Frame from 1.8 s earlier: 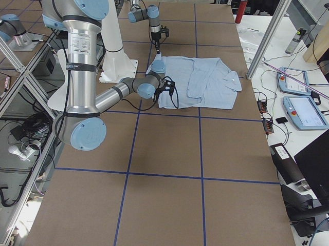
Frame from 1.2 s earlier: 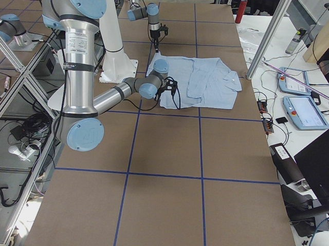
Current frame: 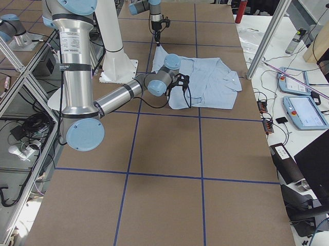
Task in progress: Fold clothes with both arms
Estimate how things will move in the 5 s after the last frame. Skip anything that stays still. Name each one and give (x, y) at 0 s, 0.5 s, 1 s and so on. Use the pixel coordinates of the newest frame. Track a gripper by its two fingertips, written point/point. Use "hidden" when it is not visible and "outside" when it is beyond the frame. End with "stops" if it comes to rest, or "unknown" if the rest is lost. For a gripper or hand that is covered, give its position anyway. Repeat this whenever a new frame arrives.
light blue shirt: (198, 82) (204, 82) (207, 82) (210, 81) (212, 81) stops
robot's left gripper: (159, 46)/(159, 46) (174, 40)/(174, 40) (187, 40)/(187, 40) (202, 38)/(202, 38) (211, 41)/(211, 41) (214, 45)/(214, 45) (216, 47)/(216, 47) (216, 47)/(216, 47) (216, 47)/(217, 48) (216, 44)/(217, 47) (215, 43)/(217, 46)
robot's right gripper: (169, 93)/(169, 93) (176, 90)/(176, 90) (193, 86)/(193, 86) (210, 85)/(210, 85) (219, 90)/(219, 90) (225, 90)/(224, 90) (226, 93)/(226, 93) (227, 92)/(227, 92) (228, 92)/(227, 94) (225, 89)/(223, 99) (206, 95)/(204, 106)

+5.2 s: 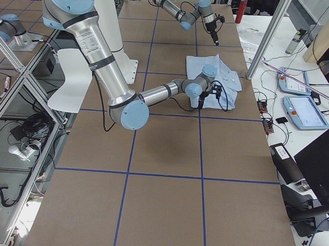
light blue shirt: (212, 83) (212, 83) (209, 85) (204, 88) (197, 92) (174, 97) (165, 97) (160, 97) stops
robot's left gripper: (215, 43)/(217, 46) (215, 43)/(217, 46) (215, 43)/(217, 46) (214, 43)/(216, 46) (213, 42)/(215, 44) (212, 41)/(213, 43) (210, 40)/(212, 42) (200, 49)/(202, 50) (187, 61)/(191, 62) (180, 67)/(184, 69) (178, 69)/(181, 71)
robot's right gripper: (201, 98)/(199, 108) (197, 101)/(196, 110) (196, 108)/(196, 108) (192, 107)/(192, 107) (166, 106)/(166, 106) (132, 95)/(132, 95) (120, 82)/(119, 84) (142, 68)/(140, 79) (161, 66)/(159, 79) (165, 67)/(162, 80) (165, 67)/(162, 79)

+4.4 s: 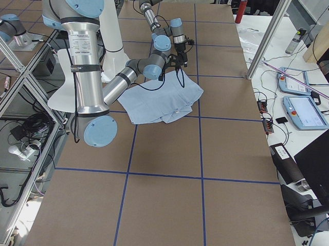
light blue shirt: (160, 97) (160, 97) (160, 97) (160, 97) (160, 97) (161, 96) (170, 92) (179, 88) (187, 84) (193, 82) (192, 83)
robot's left gripper: (182, 66)/(185, 67) (178, 68)/(181, 71) (178, 69)/(181, 71) (177, 69)/(180, 71) (177, 70)/(180, 72) (179, 71)/(179, 71) (187, 67)/(187, 67) (206, 63)/(206, 63) (221, 61)/(221, 61) (224, 61)/(224, 61) (222, 59)/(225, 61)
robot's right gripper: (164, 67)/(162, 79) (165, 67)/(162, 79) (165, 67)/(162, 79) (165, 67)/(162, 79) (165, 67)/(162, 80) (165, 68)/(162, 80) (165, 67)/(162, 80) (167, 67)/(164, 80) (169, 68)/(166, 81) stops

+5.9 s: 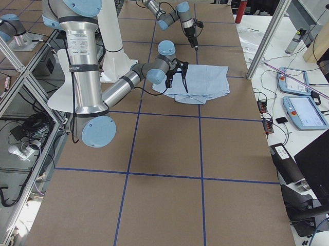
robot's left gripper: (193, 48)/(196, 51) (168, 54)/(172, 56) (156, 61)/(160, 64) (156, 64)/(160, 67) (157, 65)/(159, 67) (158, 65)/(160, 66) (160, 64)/(161, 65) stops
robot's right gripper: (173, 75)/(170, 87) (173, 75)/(170, 87) (173, 75)/(170, 87) (173, 75)/(170, 87) (173, 76)/(170, 88) (173, 76)/(170, 88) (173, 76)/(170, 88) (173, 77)/(170, 89) (170, 77)/(167, 89) (164, 75)/(158, 85) (162, 76)/(156, 84)

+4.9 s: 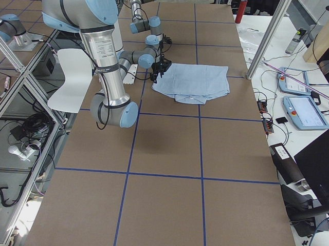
robot's right gripper: (162, 75)/(156, 83) (160, 80)/(154, 87) (160, 83)/(154, 90) (160, 84)/(154, 91) (159, 85)/(154, 90) stops

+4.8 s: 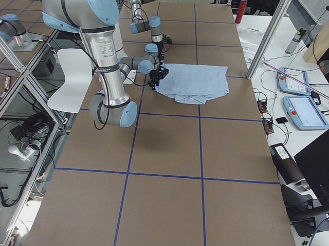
light blue shirt: (191, 83) (190, 83) (191, 83) (190, 82) (182, 80) (171, 77) (172, 78) (175, 79) (178, 79) (180, 79) (181, 78)
robot's left gripper: (161, 65)/(161, 65) (161, 65)/(161, 65) (161, 64)/(161, 64) (160, 60)/(160, 60) (153, 55)/(153, 55) (141, 47)/(141, 47) (147, 45)/(147, 45) (168, 46)/(168, 46) (184, 51)/(184, 51) (192, 53)/(193, 53) (194, 55)/(194, 55)
robot's right gripper: (157, 86)/(154, 90) (156, 87)/(155, 88) (157, 86)/(156, 86) (156, 82)/(156, 82) (150, 74)/(150, 74) (140, 65)/(140, 65) (150, 66)/(150, 66) (167, 71)/(167, 71) (186, 75)/(186, 76) (195, 78)/(195, 78) (196, 78)/(196, 78)

